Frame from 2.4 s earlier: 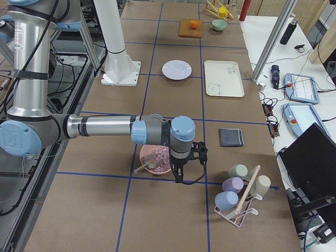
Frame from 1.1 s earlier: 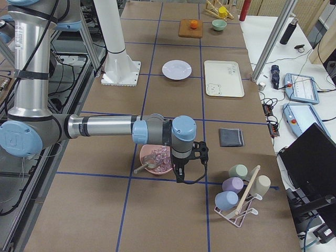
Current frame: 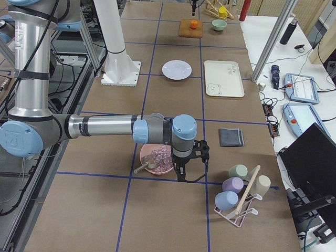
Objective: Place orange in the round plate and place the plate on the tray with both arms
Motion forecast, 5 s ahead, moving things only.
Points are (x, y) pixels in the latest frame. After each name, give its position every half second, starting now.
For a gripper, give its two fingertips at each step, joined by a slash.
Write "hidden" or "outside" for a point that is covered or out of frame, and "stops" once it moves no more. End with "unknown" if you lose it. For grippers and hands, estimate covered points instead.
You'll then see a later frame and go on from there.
orange: (194, 24) (194, 24) (194, 24) (194, 24) (195, 26) (194, 34) (186, 48) (178, 62) (177, 66) (177, 68) (176, 69)
robot's left gripper: (192, 12)/(192, 16) (194, 18)/(193, 23) (193, 21)/(192, 26) (193, 24)/(192, 28) (195, 22)/(195, 26) (190, 35)/(193, 39) (179, 52)/(181, 57) (177, 63)/(179, 67) (176, 67)/(178, 72) (177, 67)/(179, 72) (185, 57)/(188, 63)
robot's right gripper: (179, 160)/(180, 178) (179, 160)/(180, 178) (178, 160)/(180, 179) (179, 159)/(181, 177) (182, 157)/(184, 175) (181, 157)/(183, 176) (191, 141)/(192, 158) (203, 108)/(203, 124) (202, 92)/(201, 106) (197, 87)/(196, 101) (190, 83)/(188, 96)

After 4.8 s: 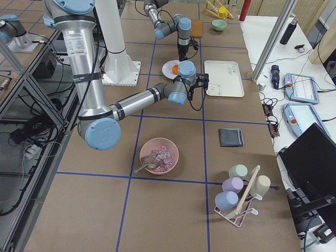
orange: (176, 69) hidden hidden (176, 69) (176, 69) (177, 69) (177, 69) (177, 68) (178, 67) (178, 66) (189, 64)
white round plate: (176, 70) (176, 70) (176, 70) (176, 70) (176, 70) (176, 70) (176, 70) (177, 70) (178, 68) (178, 67) (186, 66)
robot's left gripper: (181, 62)/(184, 69) (194, 44)/(196, 49) (207, 24)/(209, 30) (211, 13)/(212, 19) (211, 10)/(212, 16) (211, 8)/(213, 13) (208, 5)/(209, 10) (204, 3)/(205, 8) (203, 2)/(203, 7) stops
robot's right gripper: (193, 84)/(191, 97) (187, 81)/(185, 94) (188, 73)/(185, 85) (185, 71)/(182, 83) (181, 72)/(178, 84) (178, 71)/(175, 82) (177, 70)/(174, 82) (177, 70)/(174, 81) (177, 70)/(175, 80) (178, 71)/(177, 76) (179, 69)/(179, 70)

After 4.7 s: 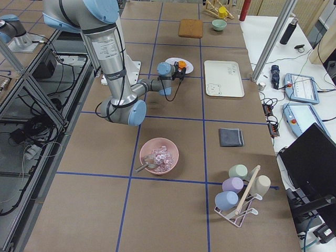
orange: (181, 65) (193, 64) (205, 63) (218, 64) (225, 71) (224, 74) stops
white round plate: (179, 67) (190, 65) (201, 64) (213, 65) (219, 73) (220, 75) stops
robot's left gripper: outside/(202, 5) outside/(202, 5) outside/(202, 3) outside/(196, 3) outside/(195, 3) outside/(195, 3) outside/(196, 3) outside/(196, 2) outside/(193, 2) outside outside/(183, 0)
robot's right gripper: (178, 71)/(178, 73) (181, 68)/(180, 69) (194, 68)/(194, 69) (213, 69)/(212, 70) (219, 76)/(218, 77) (217, 80)/(216, 81) (216, 82)/(212, 91) (210, 97)/(209, 107) (194, 130)/(197, 144) (186, 162)/(189, 181) (186, 168)/(187, 188)

